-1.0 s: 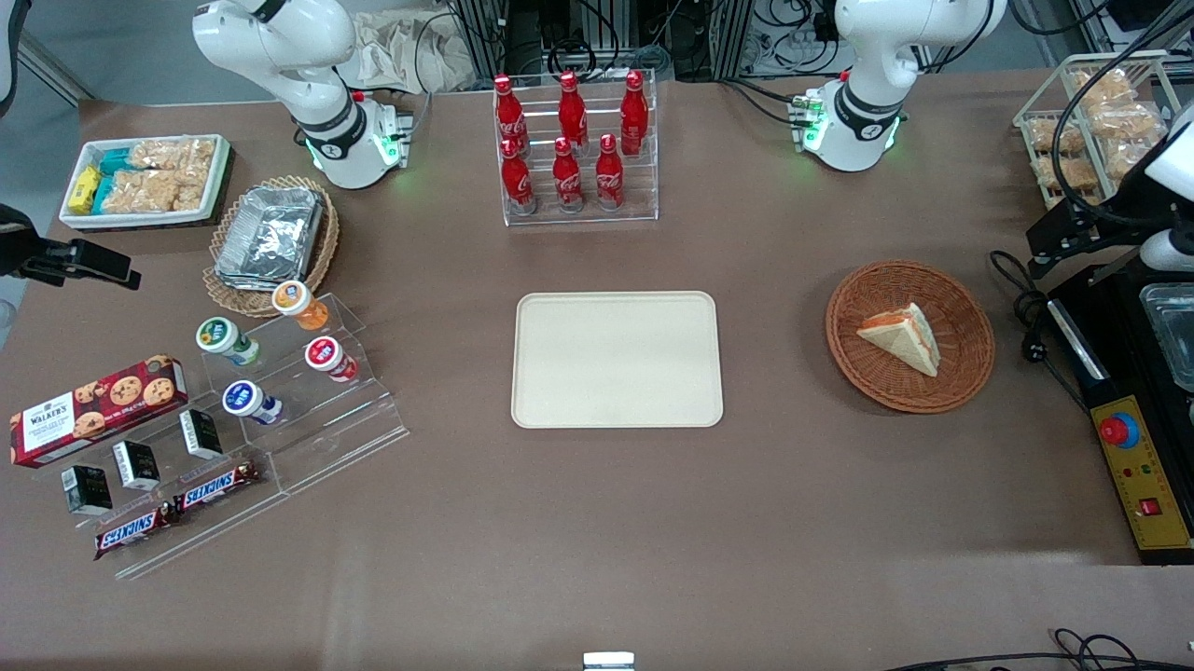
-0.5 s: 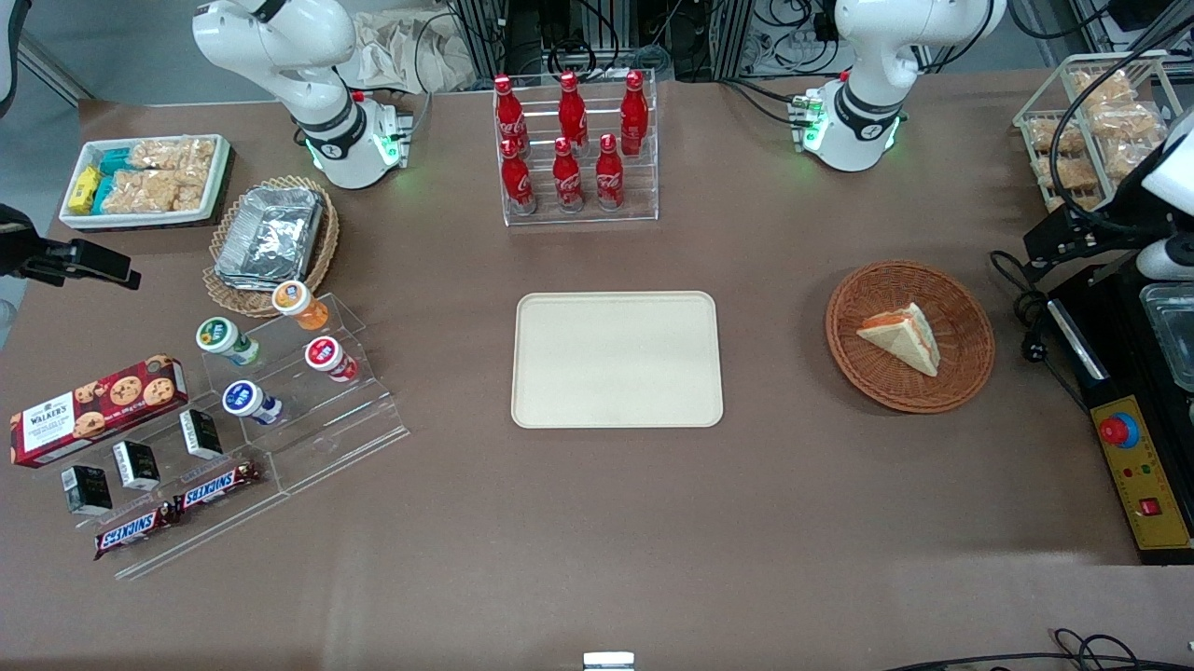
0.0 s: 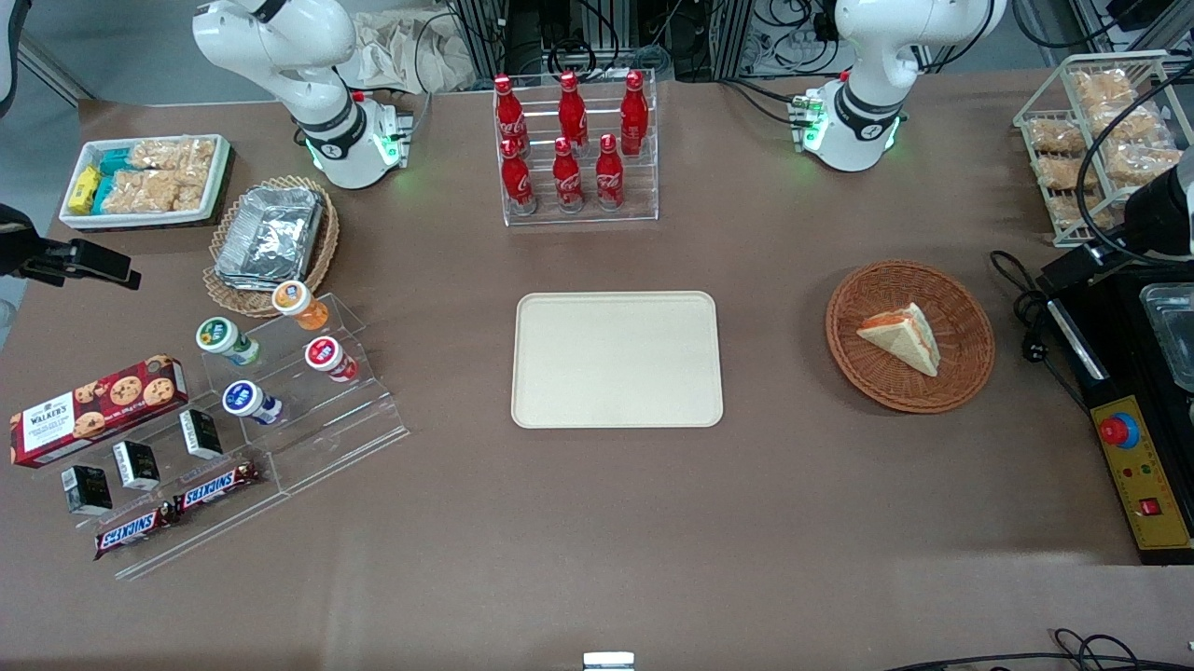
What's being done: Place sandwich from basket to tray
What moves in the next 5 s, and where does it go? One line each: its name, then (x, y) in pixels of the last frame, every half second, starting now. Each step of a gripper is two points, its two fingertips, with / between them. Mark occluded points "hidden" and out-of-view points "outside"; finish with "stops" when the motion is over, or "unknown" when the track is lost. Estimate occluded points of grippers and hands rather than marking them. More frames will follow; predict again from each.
triangular sandwich: (903, 337) (903, 337) (903, 337) (903, 337) (903, 337) (903, 337) (903, 337) (865, 338) (827, 339) (785, 345) (734, 360)
gripper: (1044, 288)/(1106, 259) (1011, 307)/(1052, 265) (966, 320)/(992, 275) (938, 333)/(957, 289) (913, 341)/(932, 300) (895, 345)/(915, 306) (897, 339)/(906, 322) (900, 321)/(907, 311) (869, 305)/(882, 296) (764, 316)/(778, 310) (694, 344)/(708, 342)

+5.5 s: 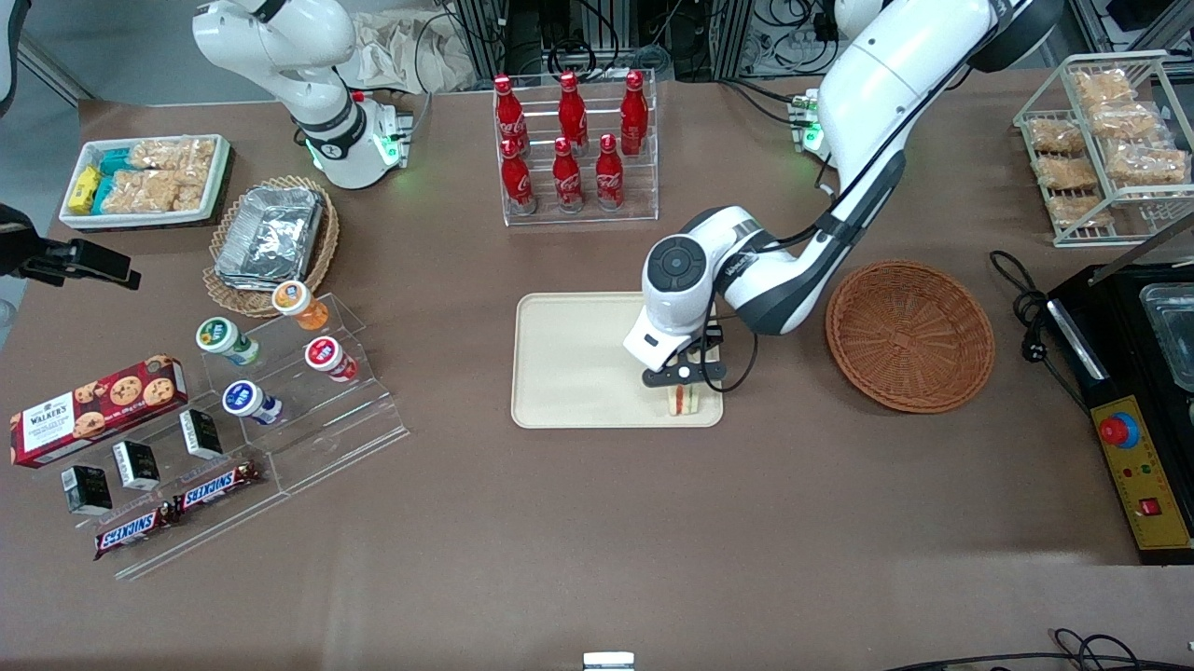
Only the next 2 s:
gripper: (675, 355)/(688, 353) (665, 360)/(698, 357) (661, 366)/(715, 354) (748, 343)/(810, 313) (918, 258)/(1000, 245)

